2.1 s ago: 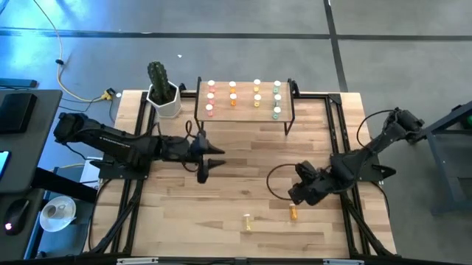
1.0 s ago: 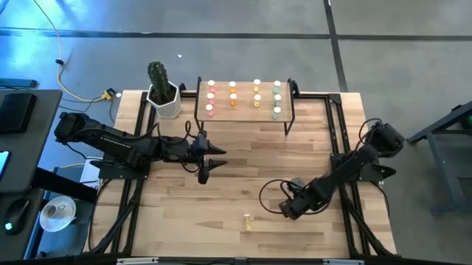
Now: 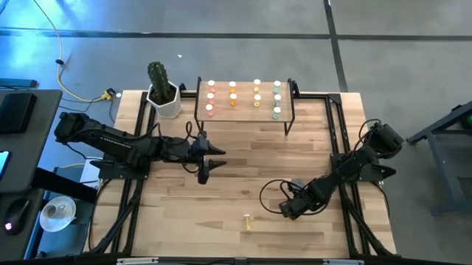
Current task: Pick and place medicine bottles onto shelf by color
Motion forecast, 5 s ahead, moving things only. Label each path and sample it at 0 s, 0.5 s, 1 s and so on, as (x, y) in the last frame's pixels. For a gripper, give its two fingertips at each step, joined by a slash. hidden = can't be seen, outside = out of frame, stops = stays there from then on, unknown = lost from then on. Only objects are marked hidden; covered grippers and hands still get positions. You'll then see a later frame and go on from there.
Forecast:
orange medicine bottle: hidden hidden hidden (243, 143) (233, 124) (229, 115) (230, 112) stops
robot's left gripper: (226, 154)/(227, 163) (225, 155)/(226, 163) (220, 155)/(220, 164) (211, 142)/(211, 151) (209, 135)/(210, 145) stops
robot's right gripper: (293, 208)/(299, 206) (289, 206)/(293, 204) (262, 178)/(265, 175) (237, 141)/(240, 137) (229, 119)/(232, 114) (225, 115)/(228, 110) (228, 111)/(231, 107) (229, 111)/(232, 107) (230, 111)/(234, 105) (229, 111)/(234, 104) (230, 123)/(235, 115)

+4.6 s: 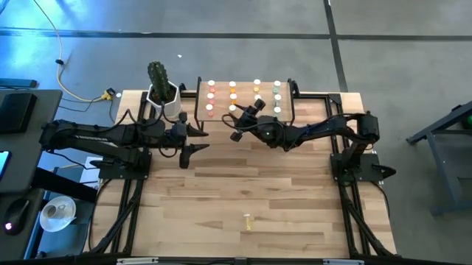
yellow medicine bottle: (248, 222) (248, 222) (248, 222) (248, 222) hidden hidden hidden hidden hidden hidden (215, 193)
robot's left gripper: (209, 135)/(210, 144) (206, 135)/(208, 145) (204, 138)/(205, 148) (202, 140)/(203, 149) (200, 147)/(201, 156) (194, 163)/(194, 172) (193, 171)/(191, 180) (193, 169)/(192, 179) (193, 169)/(192, 179) (194, 171)/(193, 181) (202, 179)/(197, 189)
robot's right gripper: (229, 112)/(234, 105) (231, 126)/(236, 119) (235, 150)/(238, 142) (238, 181)/(240, 173) (236, 193)/(240, 185) (238, 214)/(245, 209) (245, 224)/(252, 220) (245, 227)/(252, 224) (249, 225)/(253, 223) (236, 219)/(239, 216) (216, 203)/(218, 198)

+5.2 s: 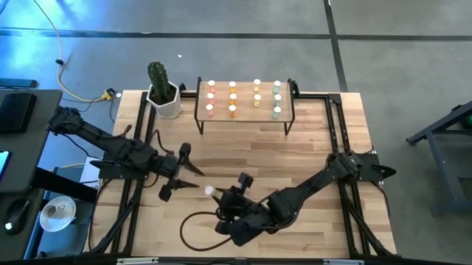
yellow medicine bottle: (215, 193) (208, 185) (207, 184) (206, 185) (206, 183) (206, 184) (205, 185) hidden hidden hidden hidden
robot's left gripper: (204, 177)/(199, 187) (211, 179)/(206, 190) (210, 180)/(205, 192) (209, 182)/(206, 188) (209, 183)/(206, 189) (210, 181)/(209, 186) (207, 186)/(205, 192) (208, 183)/(207, 189) (209, 180)/(208, 185) stops
robot's right gripper: (214, 194)/(216, 189) (206, 186)/(209, 181) (206, 185)/(208, 180) (206, 185)/(208, 181) (205, 188)/(209, 180) (212, 189)/(216, 178) (206, 192)/(209, 181) (202, 188)/(204, 176) stops

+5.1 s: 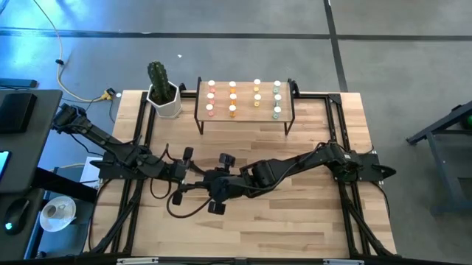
yellow medicine bottle: hidden (218, 168) (247, 132) hidden hidden (265, 142) (260, 135) (258, 126) (257, 118) (256, 112) (256, 112)
robot's left gripper: (210, 177)/(208, 187) (202, 168)/(200, 181) (193, 163)/(190, 175) (192, 163)/(190, 175) (192, 160)/(190, 172) stops
robot's right gripper: (205, 186)/(206, 180) (214, 170)/(216, 164) (244, 129)/(249, 124) (260, 110)/(264, 107) (262, 121)/(267, 118) (263, 147)/(268, 144) (250, 128)/(254, 125) (251, 108)/(255, 105) (254, 108)/(258, 105) (252, 112)/(255, 109) (253, 112)/(256, 109)

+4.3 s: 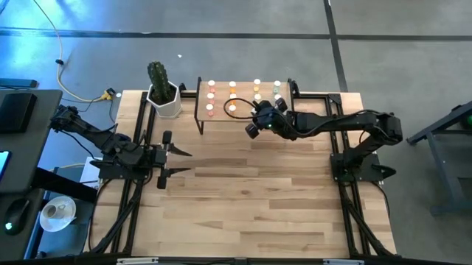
robot's left gripper: (192, 156)/(191, 168) (192, 156)/(191, 168) (192, 156)/(191, 168) (192, 156)/(191, 168) (192, 156)/(191, 168) (180, 152)/(179, 163) (177, 154)/(175, 164) (182, 160)/(180, 170) stops
robot's right gripper: (252, 112)/(255, 109) (252, 112)/(256, 109) (252, 113)/(257, 109) (251, 112)/(257, 107) (252, 108)/(258, 103) (248, 131)/(251, 122) (258, 146)/(261, 138) (282, 141)/(285, 134) (297, 132)/(300, 125) (299, 134)/(302, 129) (299, 134)/(303, 129)

